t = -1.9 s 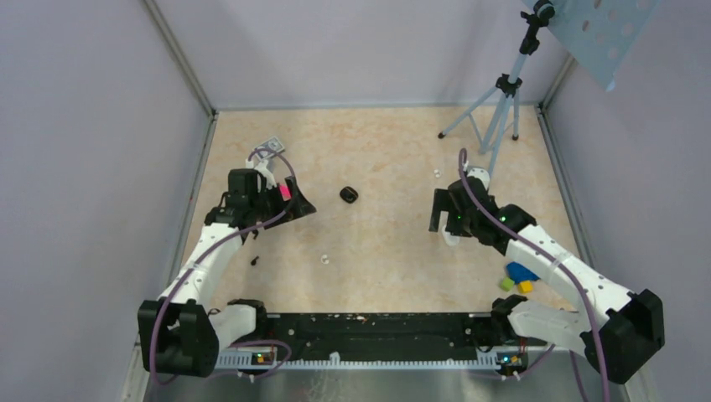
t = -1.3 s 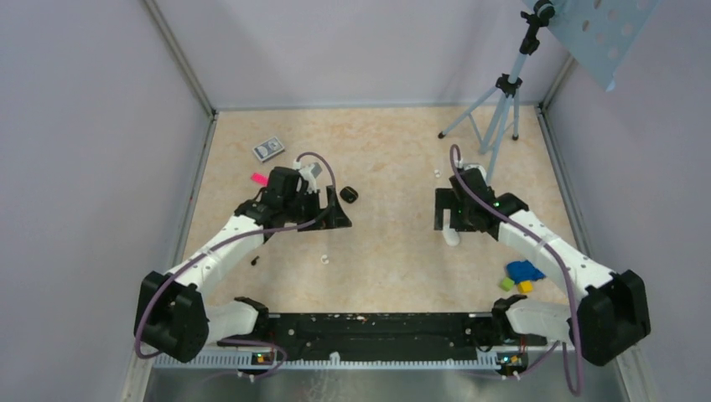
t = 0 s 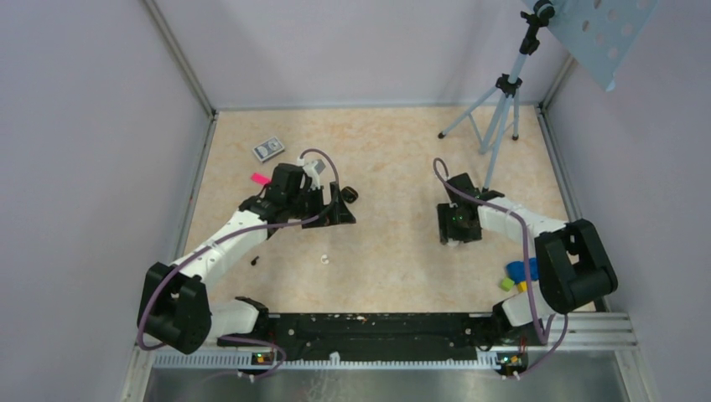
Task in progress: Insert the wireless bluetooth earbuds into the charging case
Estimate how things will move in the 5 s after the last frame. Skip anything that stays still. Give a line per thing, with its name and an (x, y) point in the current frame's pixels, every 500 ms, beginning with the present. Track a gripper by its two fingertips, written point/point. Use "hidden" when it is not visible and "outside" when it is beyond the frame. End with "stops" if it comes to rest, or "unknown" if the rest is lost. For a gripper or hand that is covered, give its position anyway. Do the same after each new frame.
white charging case: (450, 234) (448, 235) (394, 252) (391, 254) (389, 254) (389, 254) (389, 254) (389, 254) (389, 254) hidden hidden
robot's left gripper: (331, 223)/(354, 220) (330, 228)/(353, 224) (329, 237)/(352, 231) (327, 245)/(350, 239) (351, 248)/(372, 245) (369, 241)/(387, 237) (360, 250)/(379, 246) (343, 229)/(362, 224) (336, 229)/(355, 222) (342, 237)/(361, 226) (341, 238)/(362, 226)
robot's right gripper: (444, 242)/(463, 241) (441, 238)/(453, 237) (391, 252)/(403, 249) (379, 255)/(402, 252) (411, 245)/(421, 245) (399, 255)/(409, 255) (389, 252)/(402, 251) stops

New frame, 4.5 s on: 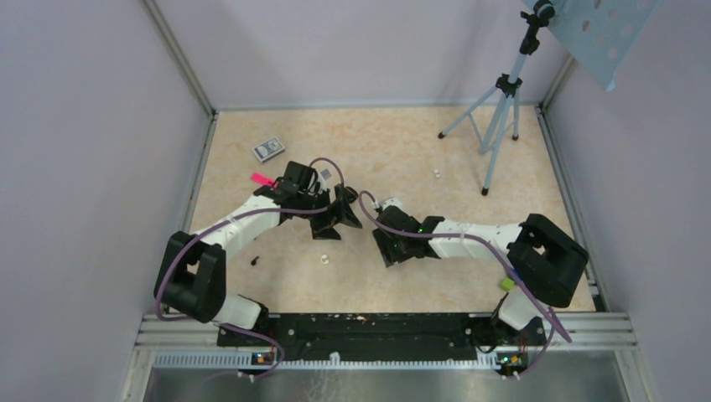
robot's left gripper: (342, 237)/(361, 226) (341, 238)/(362, 226) (355, 240)/(373, 223) (368, 235)/(383, 221) (370, 239)/(383, 231) (379, 238)/(387, 233) (382, 238)/(385, 236) (385, 231)/(388, 230) stops
robot's right gripper: (386, 259)/(402, 251) (389, 257)/(400, 251) (388, 254)/(399, 248) (386, 246)/(397, 241) (382, 245)/(393, 240) (380, 245)/(391, 241) (378, 247)/(394, 241) (398, 222)/(421, 219) (393, 229)/(412, 227) (386, 229)/(394, 230) (392, 233)/(394, 233)

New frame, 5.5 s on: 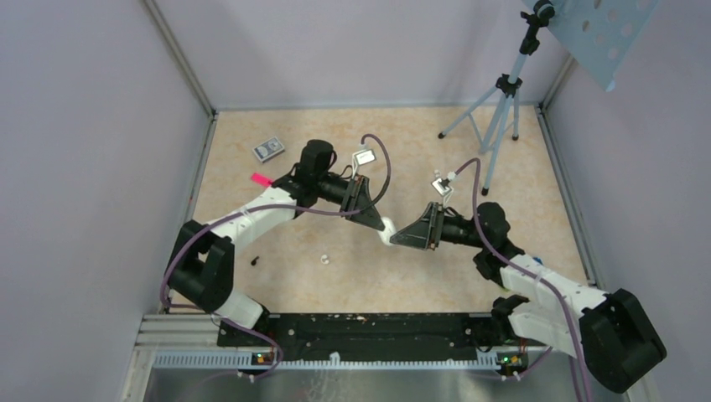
white charging case: (387, 231) (386, 230) (386, 230) (388, 232) (390, 231) (397, 226) (400, 221) (399, 221) (397, 218) stops
robot's left gripper: (385, 226)/(385, 227) (385, 224)/(384, 225) (384, 225)/(384, 226) (386, 227)/(386, 228) (387, 224)/(388, 224) (370, 213)/(381, 213) (384, 215)/(389, 215) (395, 217)/(396, 215) (397, 217)/(398, 215) (393, 213)/(392, 211) (389, 211)/(389, 210)
robot's right gripper: (390, 237)/(391, 236) (390, 233)/(390, 231) (389, 232)/(389, 231) (389, 232)/(389, 231) (390, 230)/(390, 230) (403, 221)/(403, 222) (403, 218)/(403, 218) (399, 220)/(399, 221) (399, 218)/(399, 219) (395, 215)/(394, 216) (396, 210)/(393, 213)

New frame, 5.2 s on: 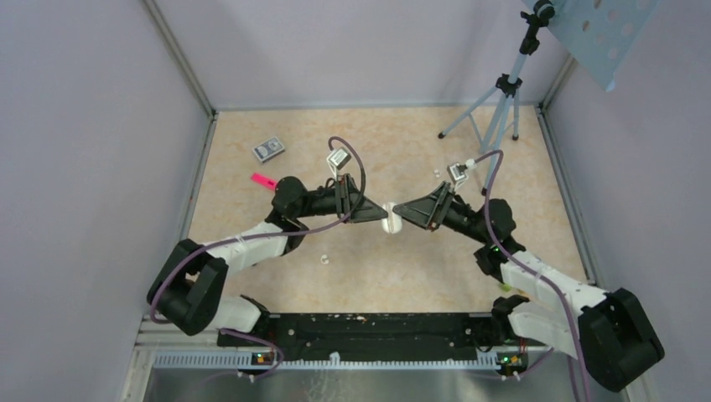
robot's right gripper: (394, 206)/(395, 209) (395, 211)/(405, 215) (395, 219)/(401, 219) stops

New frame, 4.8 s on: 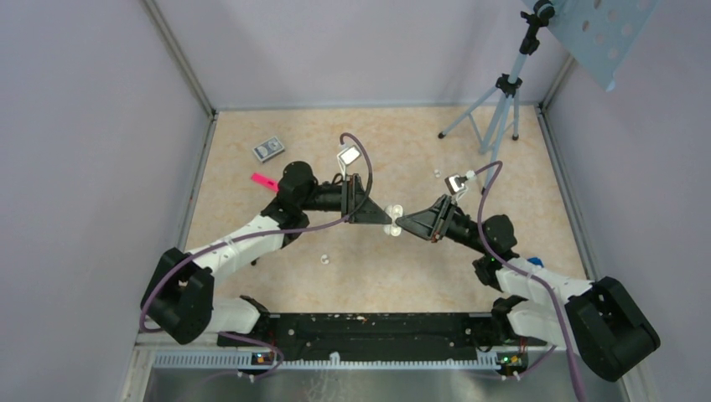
robot's left gripper: (391, 219)/(392, 219) (391, 220)/(391, 220) (391, 221)/(391, 221) (390, 215)/(394, 217) (386, 215)/(394, 217) (374, 210)/(382, 212) (367, 220)/(368, 220) (380, 223)/(380, 223) (383, 216)/(383, 215) stops

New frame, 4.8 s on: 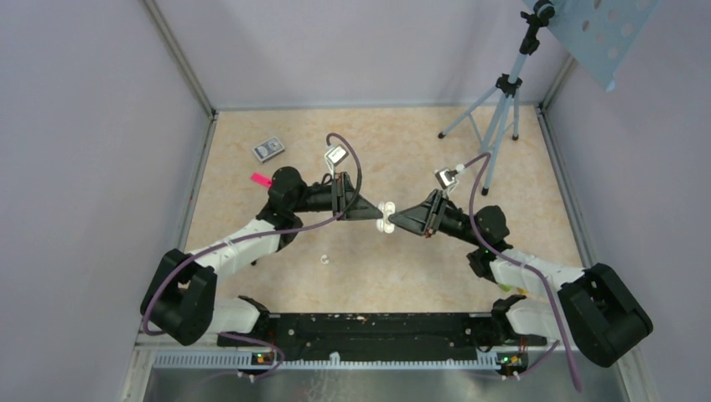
white charging case: (386, 218) (381, 214) (365, 216) (352, 217) (341, 218) (340, 220) (339, 222) (339, 224) (339, 224) (342, 225) (345, 226)
robot's left gripper: (383, 214)/(383, 213) (378, 211)/(378, 210) (357, 212)/(359, 211) (351, 216)/(353, 215) (335, 218)/(338, 216) stops
robot's right gripper: (388, 217)/(387, 217) (388, 217)/(387, 220) (420, 187)/(434, 192) (439, 193)/(447, 194) (438, 183)/(444, 183) (441, 179)/(448, 179) (440, 169)/(447, 168) (439, 172)/(445, 172) (436, 173)/(442, 173) (434, 175)/(437, 174) (435, 180)/(435, 180)

